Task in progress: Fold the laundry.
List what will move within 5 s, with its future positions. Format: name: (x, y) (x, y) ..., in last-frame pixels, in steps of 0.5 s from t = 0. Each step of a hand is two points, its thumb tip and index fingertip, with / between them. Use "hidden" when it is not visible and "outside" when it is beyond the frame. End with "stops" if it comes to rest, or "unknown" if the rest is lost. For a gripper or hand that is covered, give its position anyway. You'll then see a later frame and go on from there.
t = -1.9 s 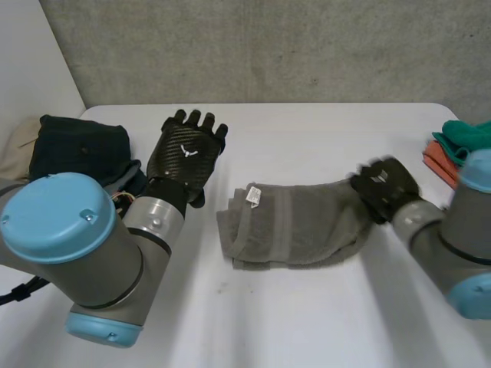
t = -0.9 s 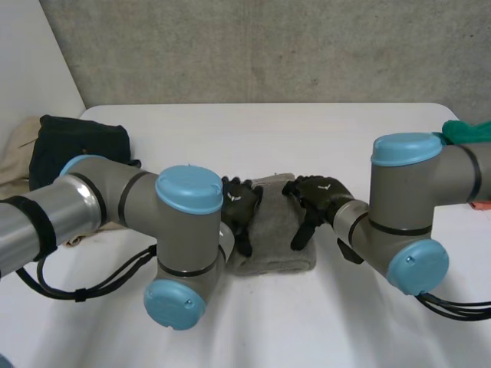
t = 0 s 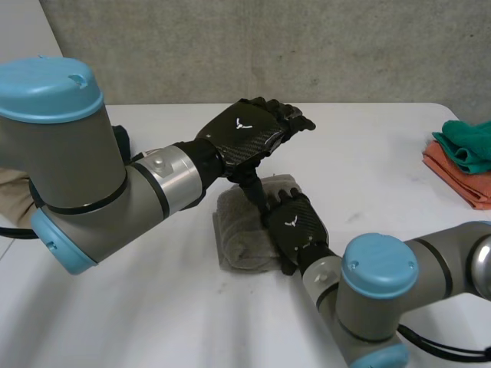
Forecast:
grey towel: (262, 225) (264, 209) (318, 199) (316, 199) (315, 199) (327, 191) (391, 163) (454, 136) (481, 131) (482, 136) hidden
left robot hand: (263, 209)/(313, 127) (259, 201)/(308, 126) (250, 204)/(298, 129) (250, 210)/(298, 136) (250, 216)/(298, 143) (250, 219)/(298, 145) (251, 216)/(299, 142) (251, 213)/(300, 139) (255, 214)/(305, 138) (257, 212)/(308, 134) (252, 208)/(304, 128)
right robot hand: (288, 271)/(263, 211) (287, 227)/(265, 182) (344, 224)/(323, 175) (346, 232)/(323, 182) (347, 236)/(322, 186) (343, 225)/(322, 184) outside outside outside outside outside

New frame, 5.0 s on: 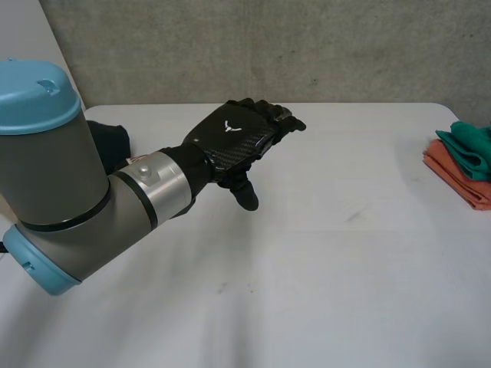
dark navy shorts: (86, 165) (86, 165) (89, 166) (133, 142) (247, 196) (272, 211) (274, 211) (281, 188) (278, 195) (275, 208) (282, 203)
left robot hand: (252, 208)/(304, 128) (183, 106)/(196, 6) (102, 158)/(116, 120) (135, 109)/(148, 81) (250, 189)/(296, 111) (190, 187)/(225, 126) (180, 170)/(195, 142) (175, 154)/(188, 127) (168, 181)/(185, 135) (166, 225)/(186, 165) (175, 264)/(194, 221)
right robot hand: outside outside (330, 242)/(295, 177) (361, 228)/(335, 161) (395, 211)/(381, 141) (343, 267)/(337, 198) (339, 268)/(334, 222) (373, 131)/(366, 103) (370, 181)/(358, 136) (357, 261)/(341, 202) (353, 232)/(339, 194)

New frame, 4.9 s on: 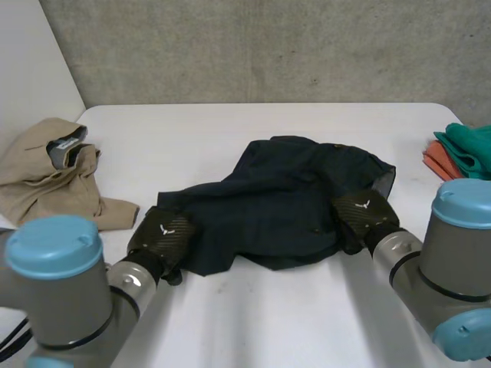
dark navy shorts: (280, 207) (288, 186) (269, 142) (285, 216) (288, 224) (286, 223) (288, 254) (294, 264) (298, 221) (297, 212) (293, 211)
left robot hand: (176, 281)/(196, 238) (173, 198)/(189, 153) outside (202, 83)/(216, 3) (188, 213)/(203, 149) (204, 294)/(218, 245) (194, 342)/(206, 311) (197, 304)/(214, 273) (215, 186)/(226, 159) (208, 181)/(227, 130) (200, 214)/(220, 166)
right robot hand: (349, 248)/(335, 211) (367, 167)/(354, 129) outside (360, 115)/(358, 43) (386, 247)/(351, 182) (394, 265)/(365, 225) (419, 303)/(381, 262) (430, 301)/(390, 259) (379, 207)/(364, 179) (381, 192)/(361, 152) (384, 238)/(363, 188)

